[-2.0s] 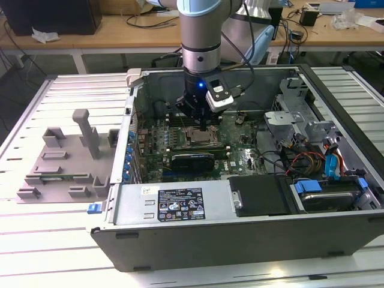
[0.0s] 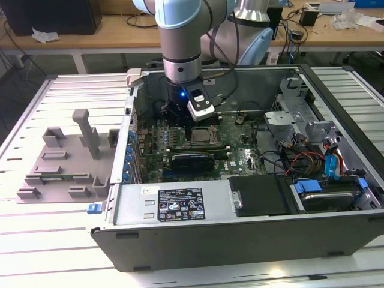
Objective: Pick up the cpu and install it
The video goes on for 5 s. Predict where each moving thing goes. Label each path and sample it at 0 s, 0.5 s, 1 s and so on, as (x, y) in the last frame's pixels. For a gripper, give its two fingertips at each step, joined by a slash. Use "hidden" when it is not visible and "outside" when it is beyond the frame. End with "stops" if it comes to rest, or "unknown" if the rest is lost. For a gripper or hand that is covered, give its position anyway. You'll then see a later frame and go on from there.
gripper: (190, 137)/(189, 137) (190, 137)/(189, 137) (190, 138)/(189, 138) (190, 137)/(190, 137) (191, 137)/(191, 137) (191, 136)/(191, 136) (192, 136)/(192, 136) (192, 135)/(192, 135) (192, 134)/(192, 134) (192, 131)/(192, 131) (193, 130)/(192, 130)

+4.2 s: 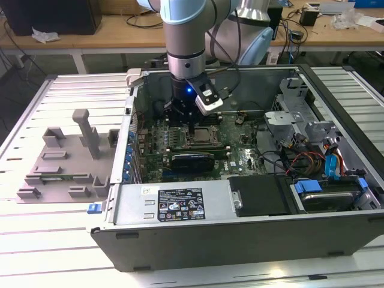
gripper: (192, 133)/(192, 133) (193, 130)/(192, 130) (194, 130)/(193, 130) (201, 130)/(201, 130) (202, 126)/(202, 126) (202, 124)/(202, 124) (202, 125)/(202, 125) (202, 125)/(202, 125) (202, 125)/(202, 125) (202, 125)/(202, 125) (197, 125)/(197, 125)

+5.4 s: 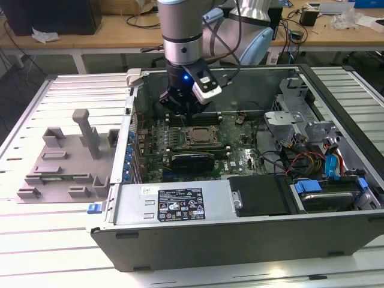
metal CPU socket lever: (182, 121) (182, 121) (182, 121) (182, 121) (182, 121) (182, 121) (184, 120) (190, 120) (197, 121) stops
gripper: (189, 126)/(188, 126) (178, 126)/(178, 126) (175, 124)/(175, 124) (173, 117)/(173, 117) (173, 116)/(173, 116) (173, 115)/(173, 115) (178, 115)/(178, 115) (186, 115)/(186, 115) (190, 115)/(190, 115) (191, 117)/(191, 117) (192, 120)/(192, 120)

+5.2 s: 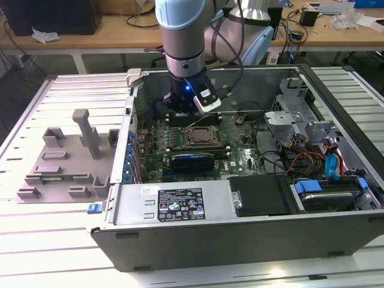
gripper: (193, 121)/(193, 121) (194, 121)/(194, 121) (198, 120)/(198, 120) (200, 120)/(200, 120) stops

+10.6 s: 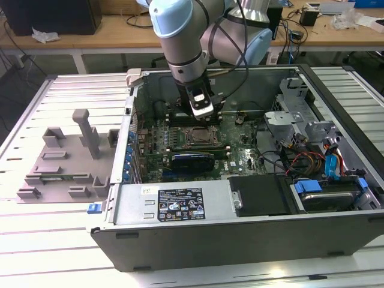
gripper: (206, 126)/(206, 126) (206, 126)/(206, 126) (206, 126)/(206, 126) (206, 125)/(206, 125) (207, 121)/(206, 121) (207, 116)/(207, 116) (207, 120)/(207, 120) (204, 124)/(204, 124) (200, 126)/(200, 126) stops

